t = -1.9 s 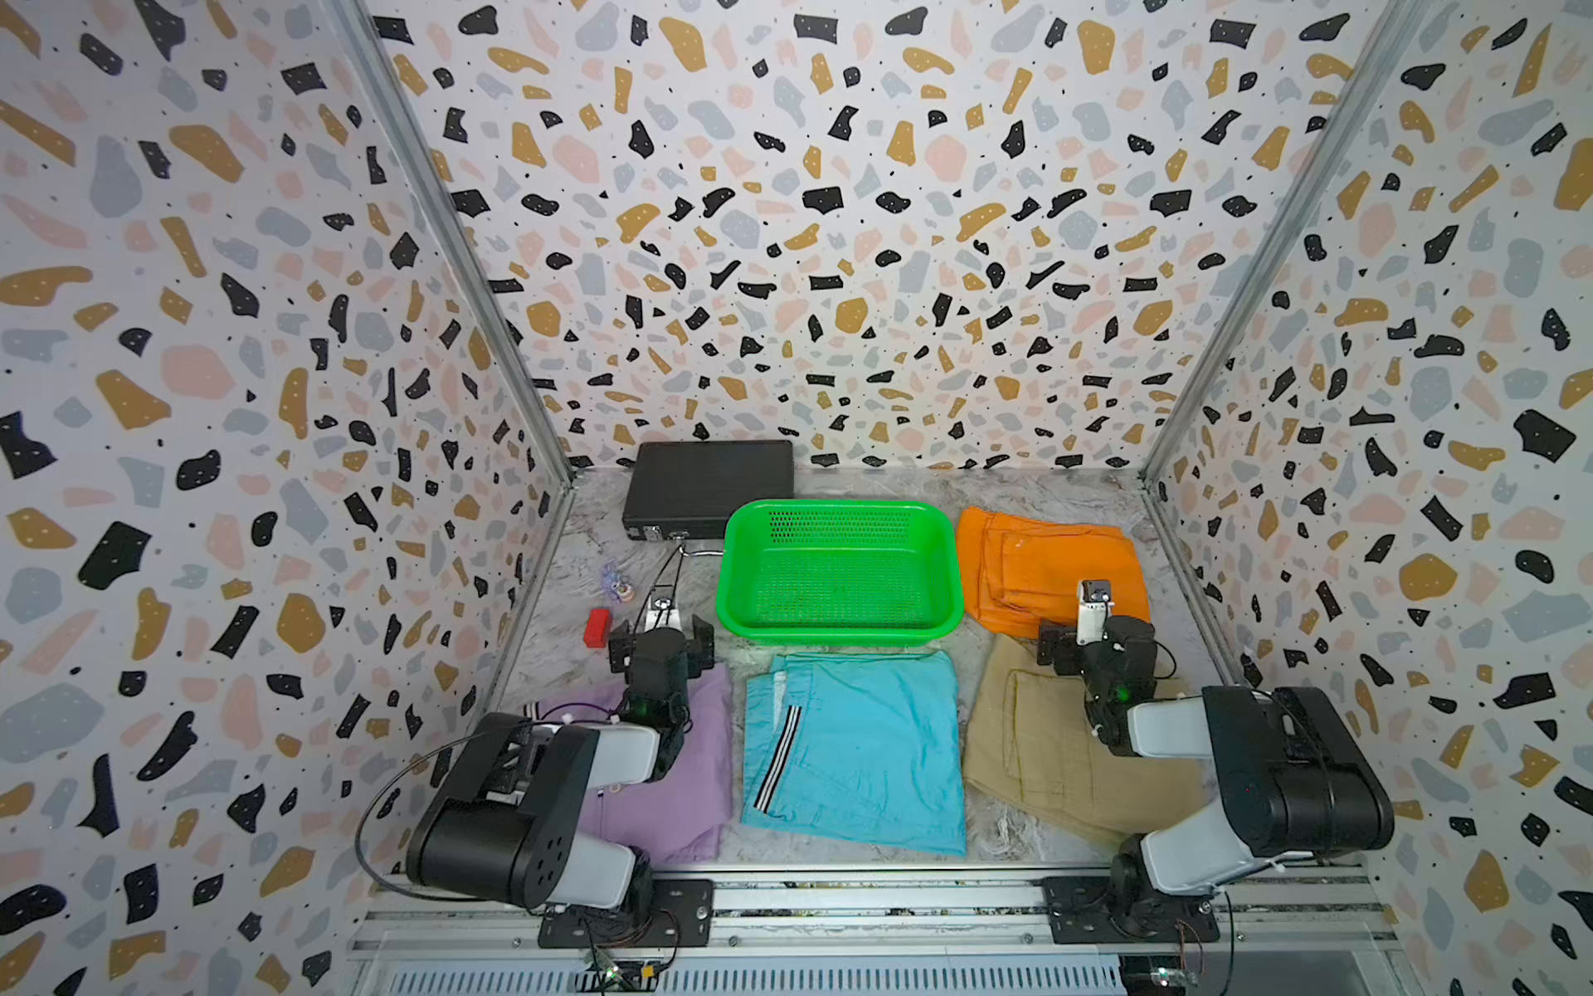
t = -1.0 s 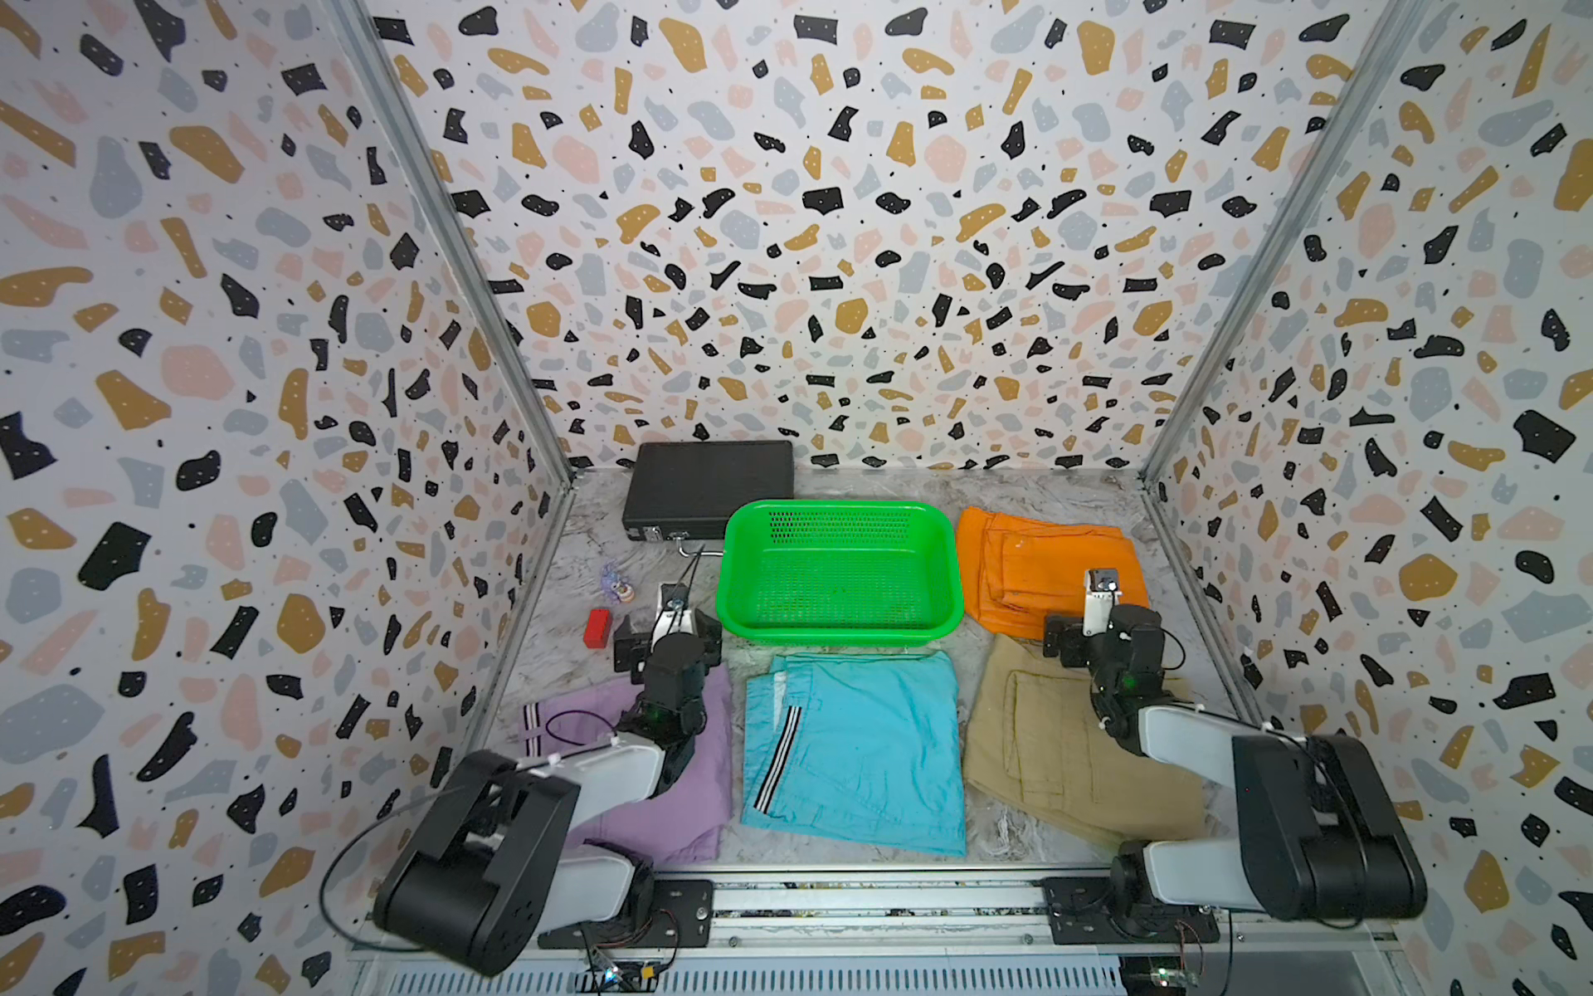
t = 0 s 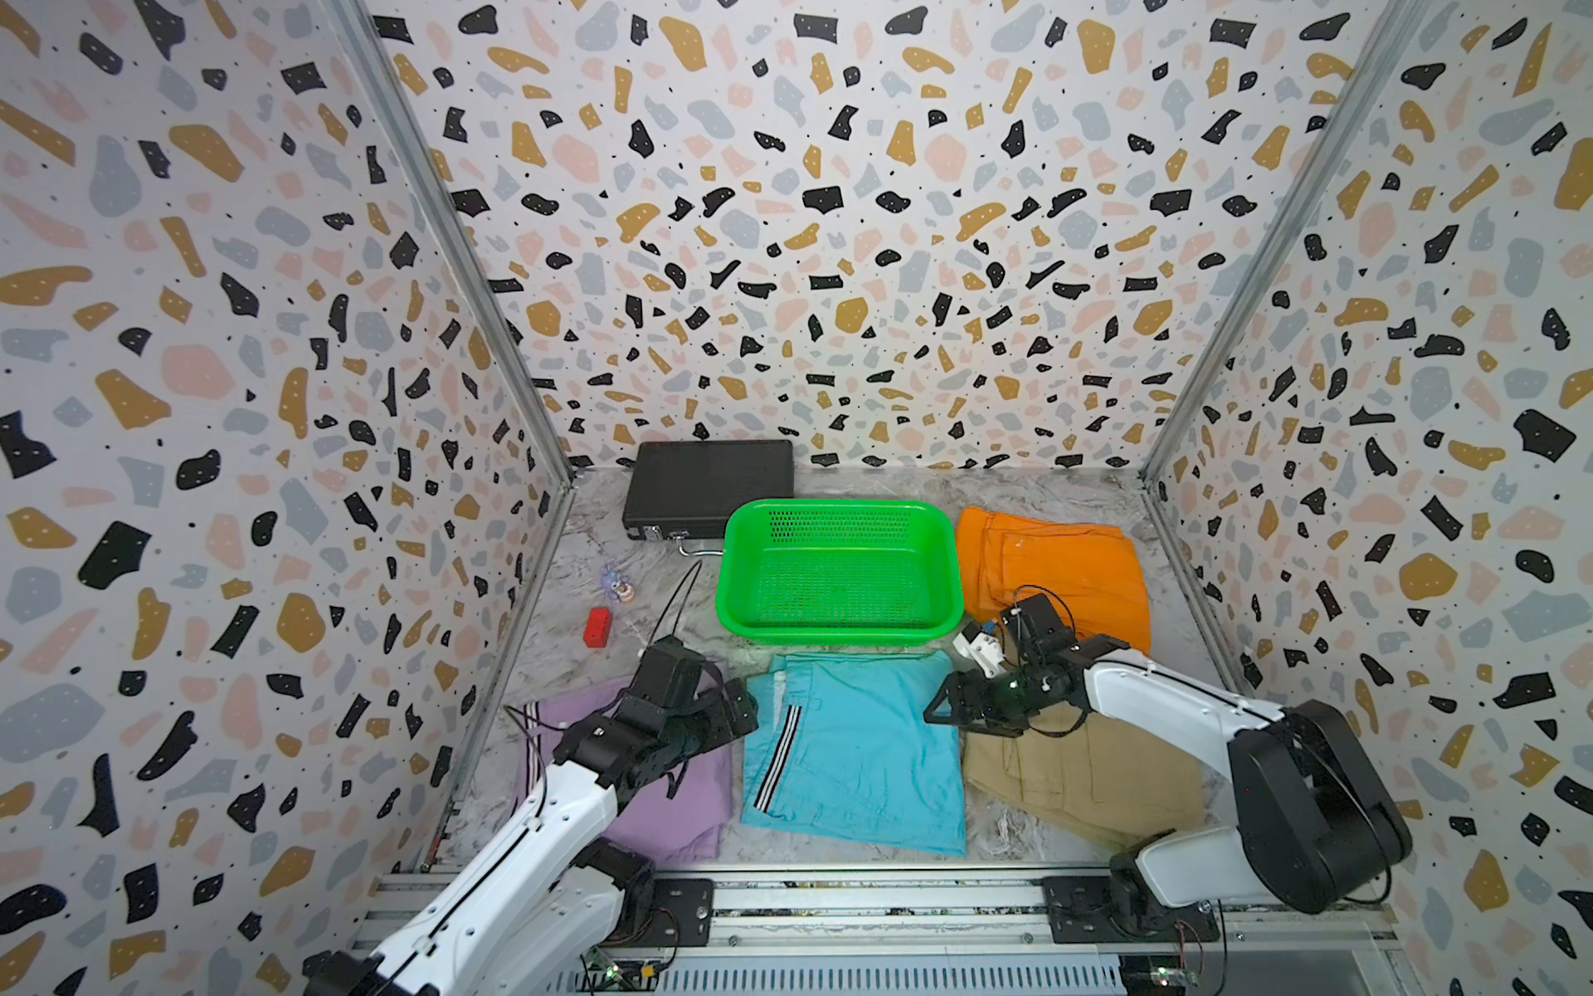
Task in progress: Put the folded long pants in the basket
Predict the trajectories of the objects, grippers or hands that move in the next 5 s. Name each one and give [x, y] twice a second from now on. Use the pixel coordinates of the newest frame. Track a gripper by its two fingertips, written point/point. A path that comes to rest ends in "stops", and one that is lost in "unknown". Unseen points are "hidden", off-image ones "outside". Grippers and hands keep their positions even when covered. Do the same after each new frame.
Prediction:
turquoise folded pants: [856, 747] [856, 747] [869, 747] [870, 747] [878, 740] [876, 728] [852, 642] [835, 574] stops
robot's left gripper: [701, 727]/[755, 699] [715, 752]/[770, 722] [739, 733]/[790, 705] [767, 737]/[816, 714] [822, 722]/[822, 721] [799, 710]/[803, 710] [774, 655]/[777, 654] [750, 565]/[753, 564] [769, 558]/[772, 557] [779, 568]/[781, 567] [762, 570]/[796, 555]
robot's right gripper: [926, 716]/[962, 726] [934, 723]/[935, 723] [945, 719]/[947, 719] [946, 719]/[948, 719] [949, 721]/[951, 721] [947, 690]/[949, 690] [936, 615]/[938, 615] [886, 522]/[888, 522] [894, 536]/[896, 536] [896, 551]/[898, 551] [888, 554]/[906, 554]

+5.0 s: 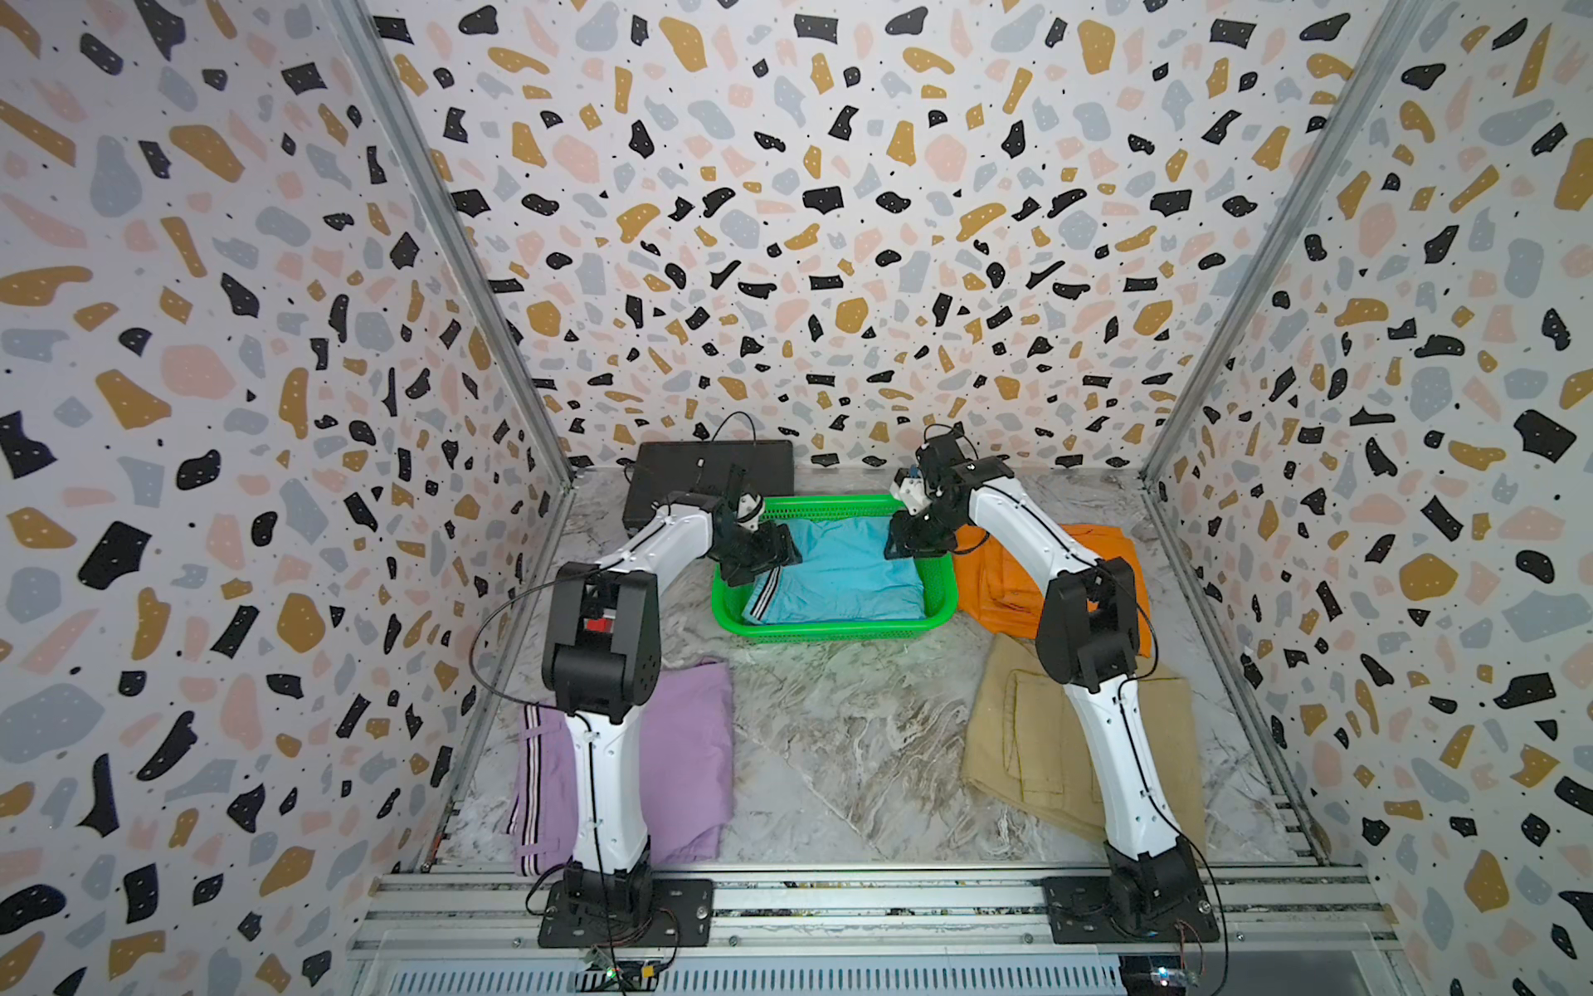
purple folded pants: [630, 767] [630, 767] [630, 767] [630, 767] [630, 767] [630, 767] [630, 767] [630, 767] [634, 765] [763, 739] [814, 730]
robot's left gripper: [761, 570]/[796, 555] [736, 528]/[767, 513] [770, 609]/[794, 597] [770, 523]/[796, 510] [775, 571]/[799, 559] [731, 485]/[783, 460] [577, 614]/[632, 566] [567, 643]/[624, 593] [581, 664]/[636, 613] [632, 700]/[680, 653] [696, 757]/[734, 709]
robot's right gripper: [888, 554]/[906, 554] [900, 523]/[918, 523] [879, 599]/[892, 599] [885, 516]/[903, 515] [884, 559]/[900, 557] [866, 512]/[918, 514] [762, 708]/[805, 694] [727, 756]/[774, 749] [710, 768]/[712, 768] [862, 732]/[865, 732] [891, 736]/[894, 736]

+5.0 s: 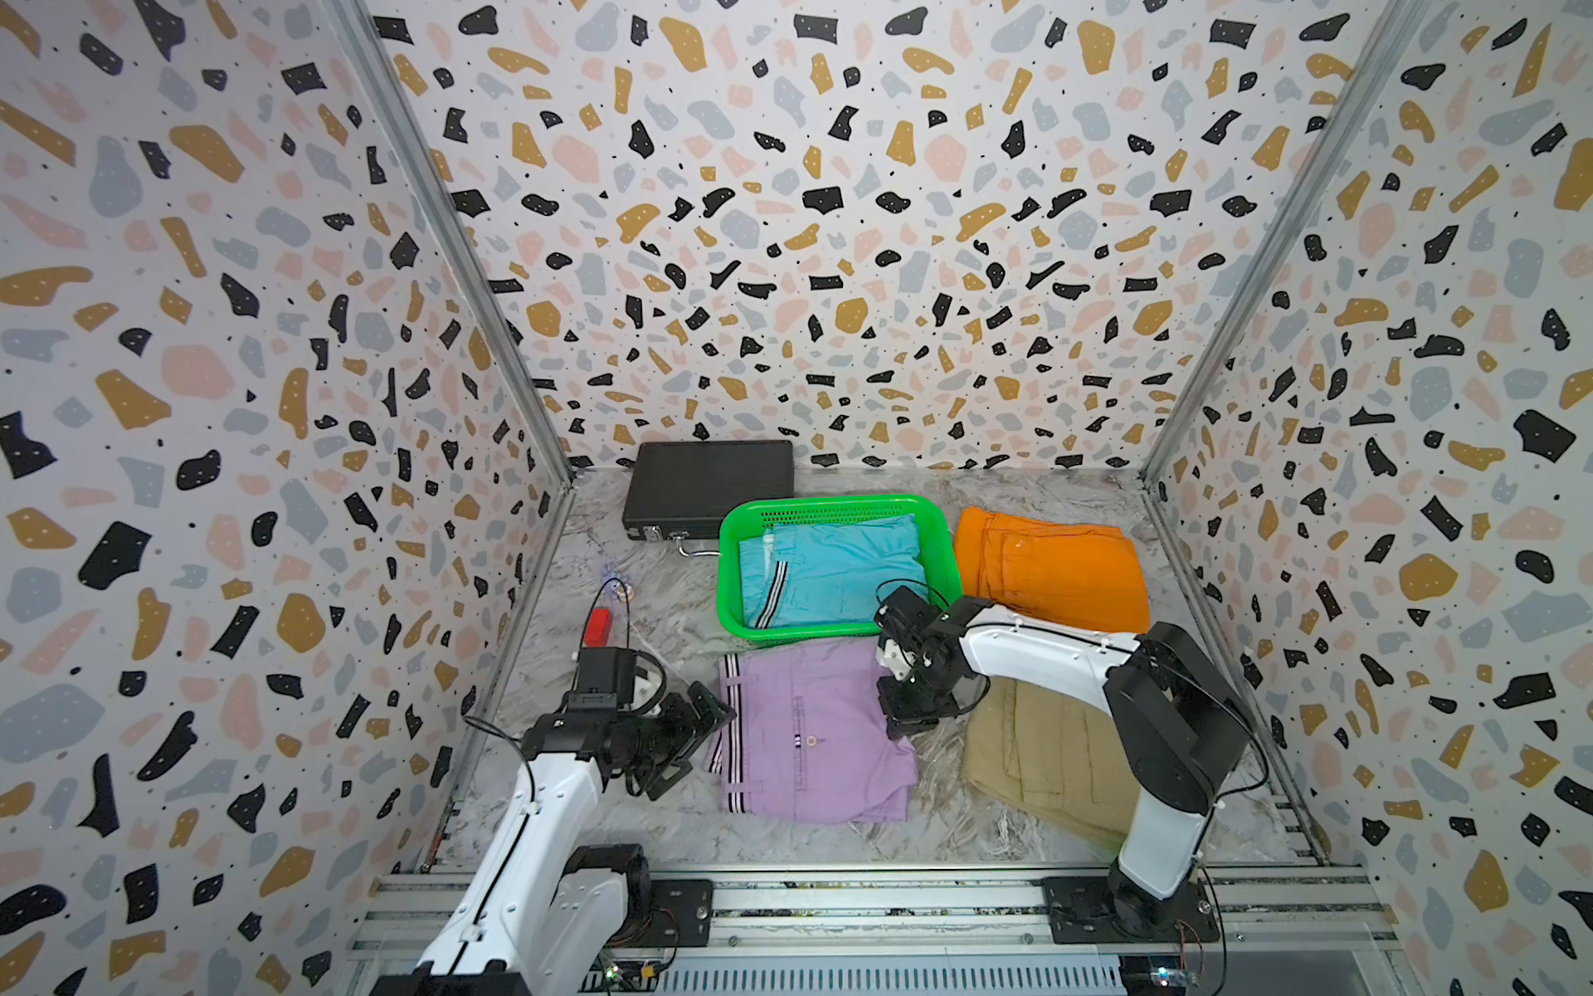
purple folded pants: [814, 730] [814, 730] [816, 727] [816, 730] [804, 682] [827, 579] [836, 560] stops
robot's left gripper: [694, 757]/[732, 709] [703, 739]/[743, 698] [746, 713]/[764, 699] [742, 720]/[745, 718] [731, 667]/[734, 665] [763, 546]/[766, 544] [782, 550]/[784, 548] [785, 531]/[788, 530] [785, 562]/[788, 560] [751, 528]/[788, 509] [805, 613]/[826, 601]
robot's right gripper: [891, 736]/[894, 736] [890, 735]/[894, 735] [885, 735]/[888, 734] [884, 722]/[887, 721] [886, 676]/[888, 675] [890, 557]/[893, 557] [894, 543]/[897, 544] [904, 530]/[906, 530] [904, 574]/[907, 574] [908, 526]/[929, 525] [879, 599]/[897, 598]

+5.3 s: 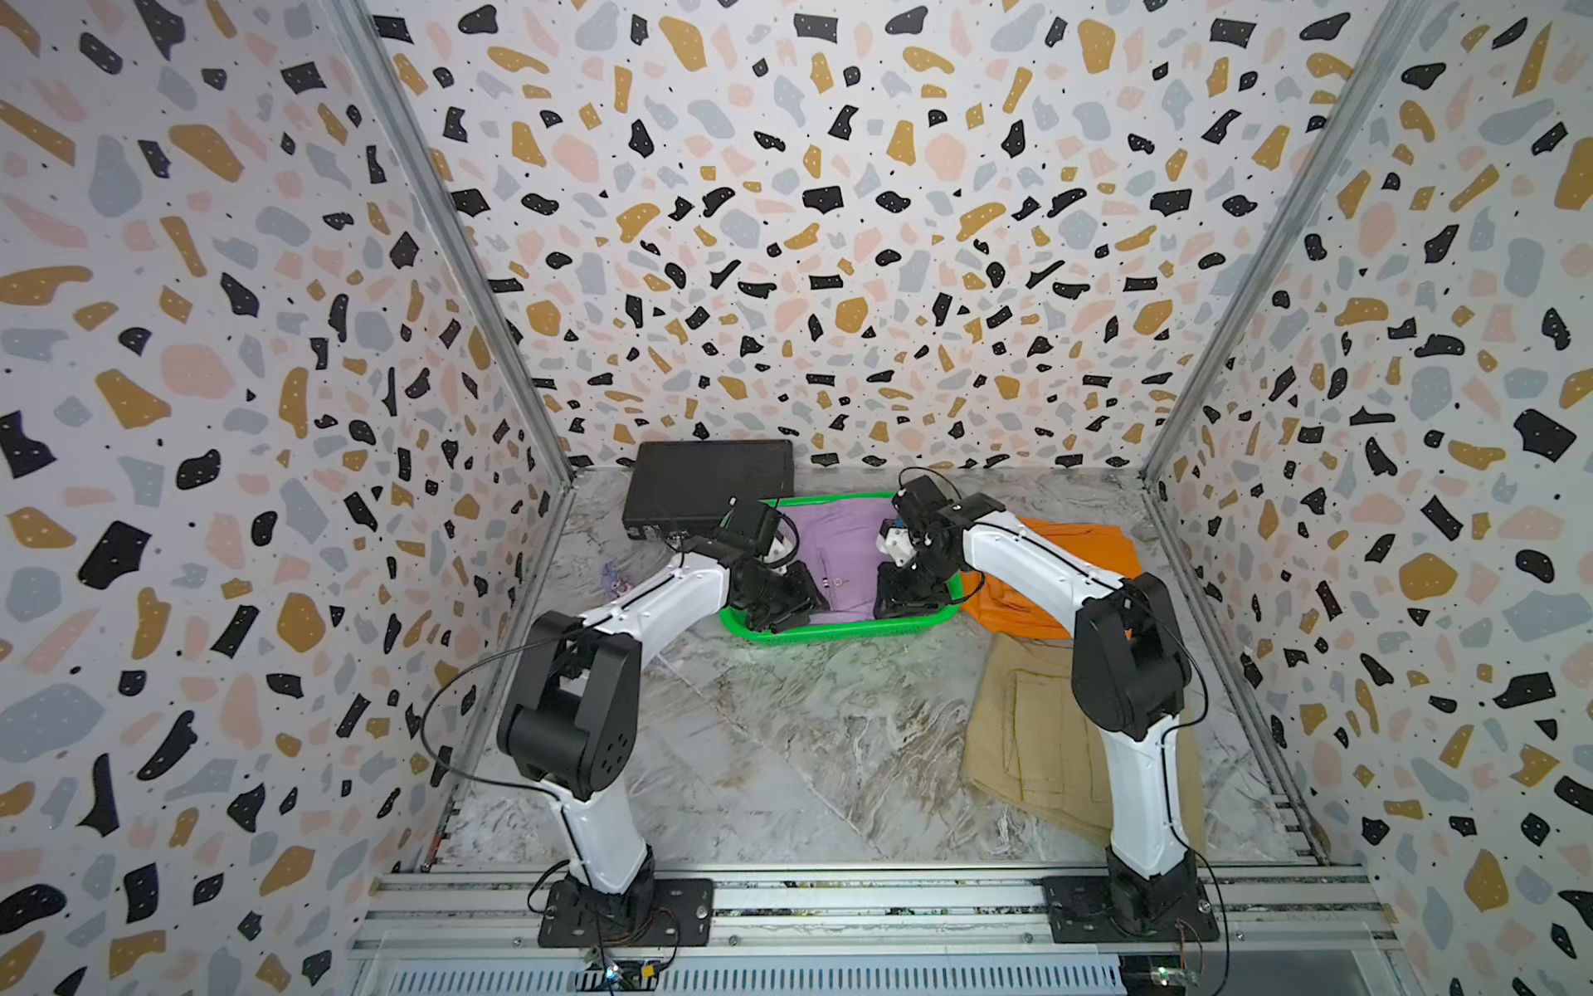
khaki folded pants: [1083, 740] [1083, 740] [1083, 740] [1083, 740] [1083, 740] [1083, 740] [1083, 740] [1083, 740] [1083, 740] [1083, 740] [967, 745]
robot's left gripper: [812, 617]/[829, 606] [798, 628]/[816, 619] [785, 528]/[806, 516] [778, 566]/[797, 556] [767, 569]/[785, 558] [796, 588]/[849, 571] [863, 757]/[920, 764] [934, 743]/[986, 754] [957, 744]/[991, 750] [981, 749]/[984, 750] [866, 770]/[867, 770]
robot's right gripper: [875, 616]/[892, 616] [874, 619]/[894, 617] [871, 519]/[893, 517] [883, 543]/[898, 542] [887, 551]/[907, 549] [930, 501]/[984, 504] [997, 567]/[1059, 577] [1017, 548]/[1080, 561] [1026, 546]/[1091, 559] [1026, 551]/[1091, 563] [1006, 594]/[1065, 610]

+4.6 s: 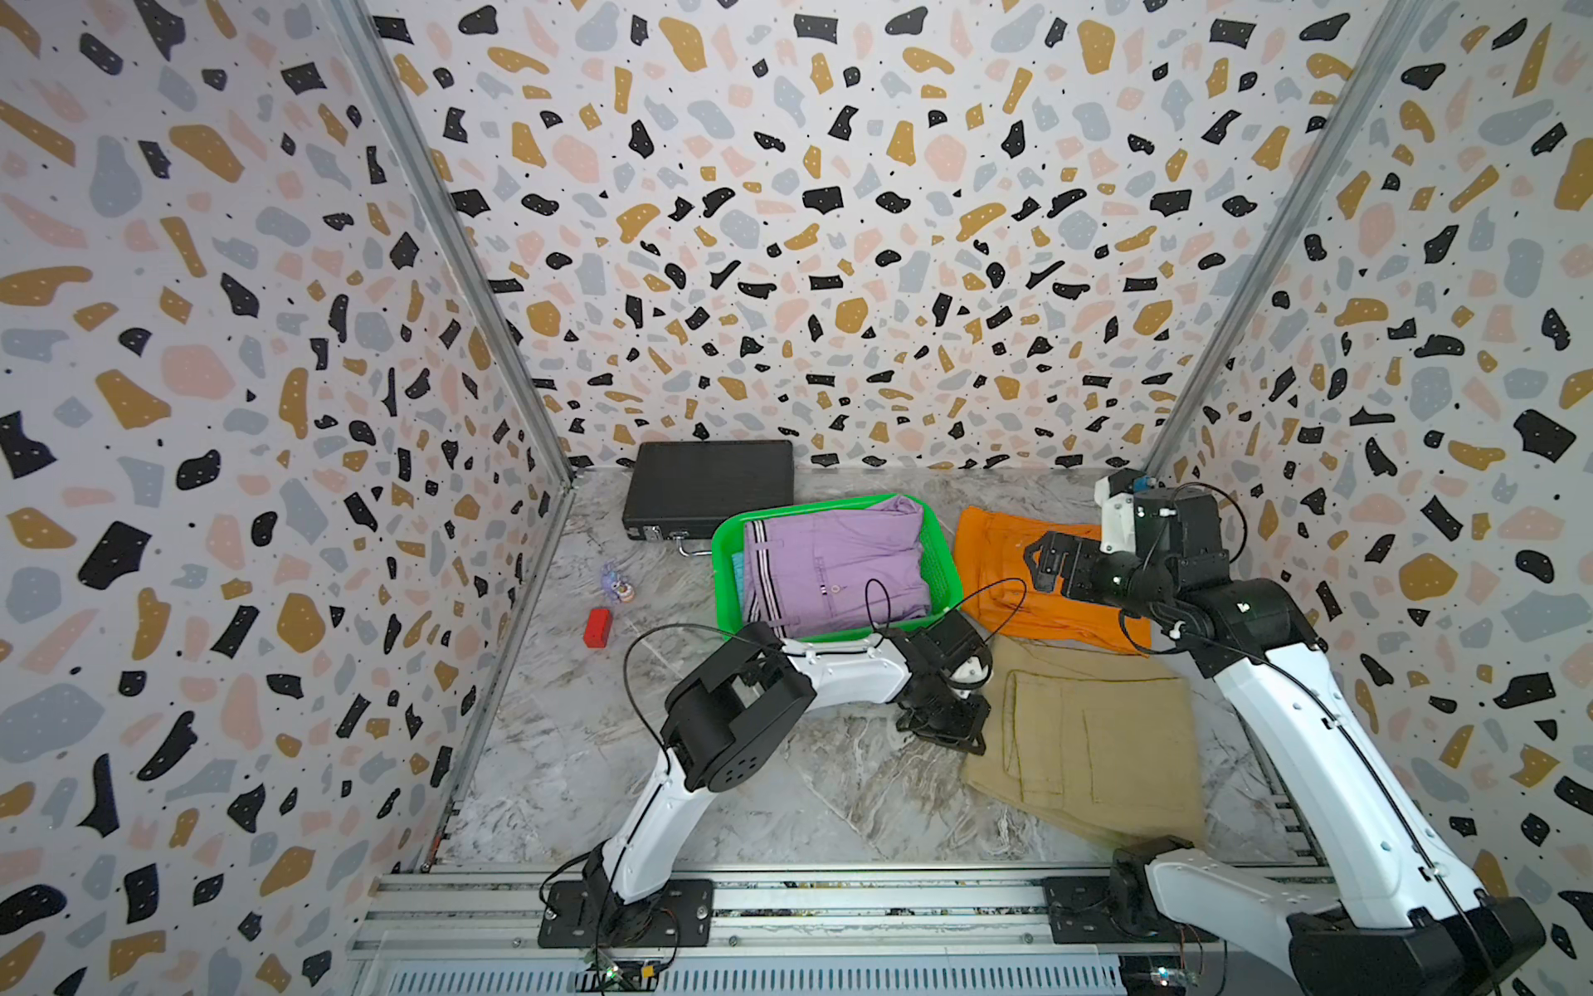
khaki folded pants: [1083, 740] [949, 746] [882, 748] [879, 744] [881, 721] [879, 669] [858, 594] [840, 550] [839, 565] stops
robot's left gripper: [982, 750]/[982, 750] [841, 775]/[842, 774] [778, 775]/[779, 774] [777, 774]/[778, 774] [781, 735]/[782, 735] [776, 680]/[777, 680] [769, 611]/[769, 611] [755, 572]/[756, 572] [760, 605]/[761, 604] [740, 591]/[775, 575] [782, 627]/[807, 615]
robot's right gripper: [1026, 552]/[1091, 565] [1002, 608]/[1056, 625] [954, 709]/[993, 734] [945, 722]/[947, 724] [959, 686]/[963, 688] [963, 619]/[967, 621] [912, 533]/[916, 535] [886, 513]/[890, 514] [893, 543]/[898, 544] [908, 519]/[928, 521] [909, 592]/[922, 594]

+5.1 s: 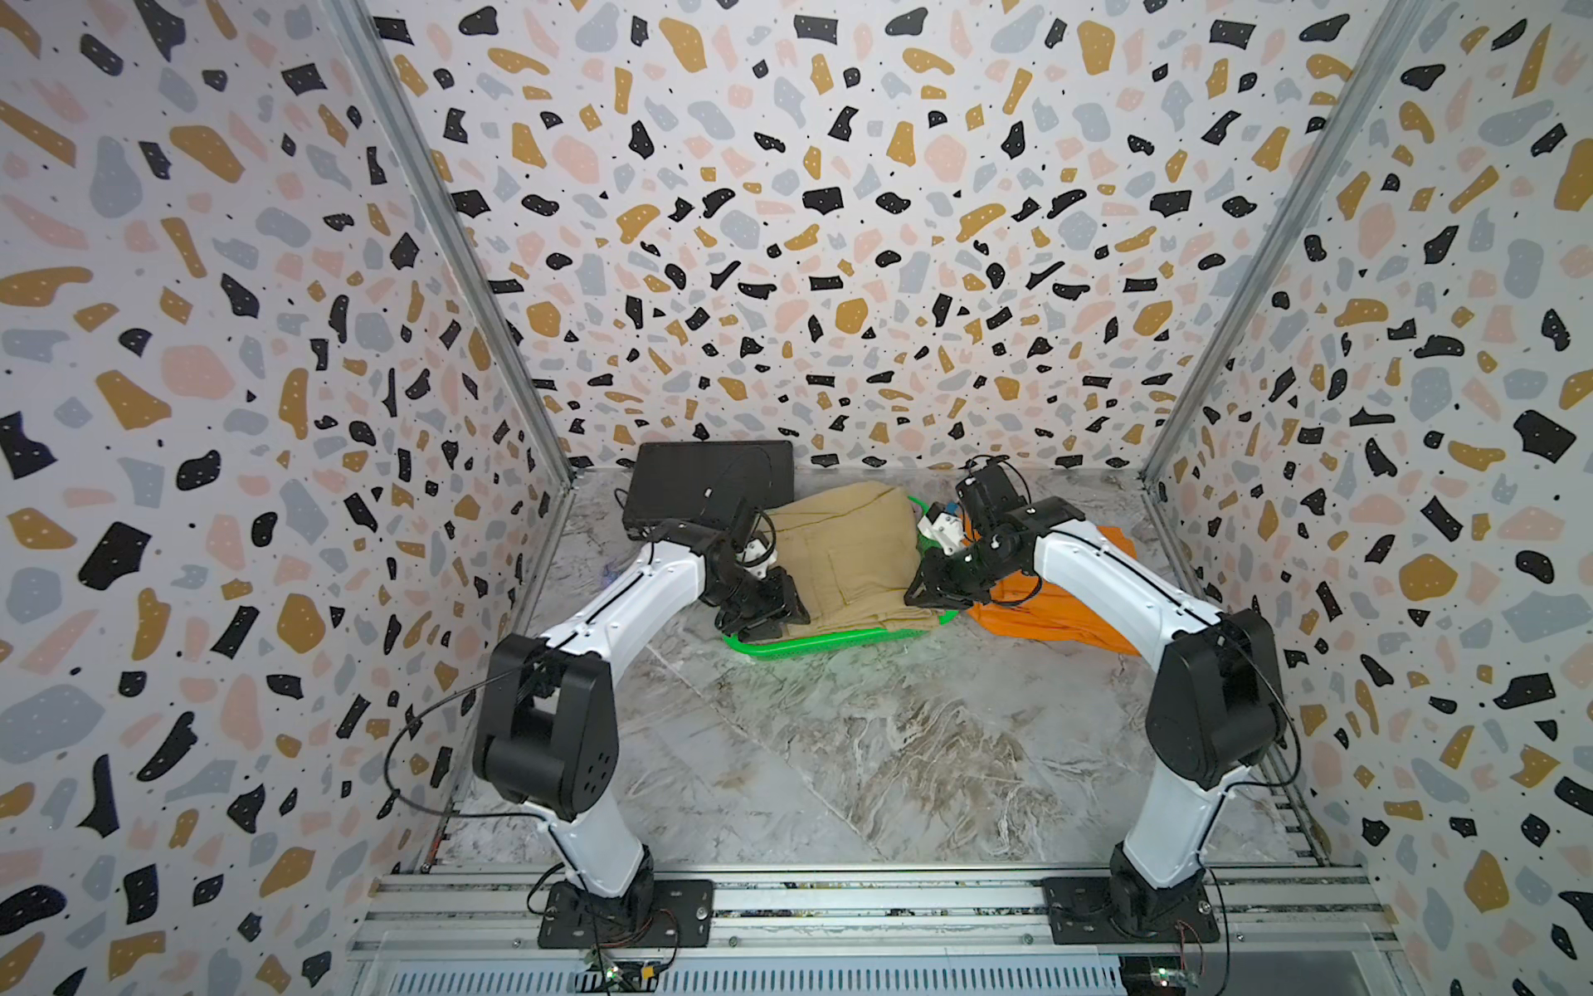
orange folded pants: [1053, 578] [1053, 578] [1053, 578] [1053, 578] [1053, 578] [1053, 578] [1053, 578] [1050, 612] [1046, 646] [1043, 680] [987, 721]
robot's left gripper: [785, 628]/[810, 617] [791, 630]/[814, 619] [779, 519]/[802, 507] [768, 558]/[788, 548] [765, 565]/[784, 555] [754, 553]/[787, 536] [702, 553]/[749, 525] [709, 699]/[740, 655] [710, 704]/[744, 660] [734, 724]/[773, 686] [765, 753]/[806, 718]
robot's right gripper: [905, 600]/[917, 603] [904, 609]/[917, 610] [901, 491]/[919, 491] [874, 533]/[887, 534] [889, 557]/[901, 558] [887, 547]/[918, 551] [1022, 518]/[1060, 561] [1032, 597]/[1054, 651] [1043, 603]/[1045, 609] [1059, 726]/[1067, 738] [1015, 779]/[1025, 792]

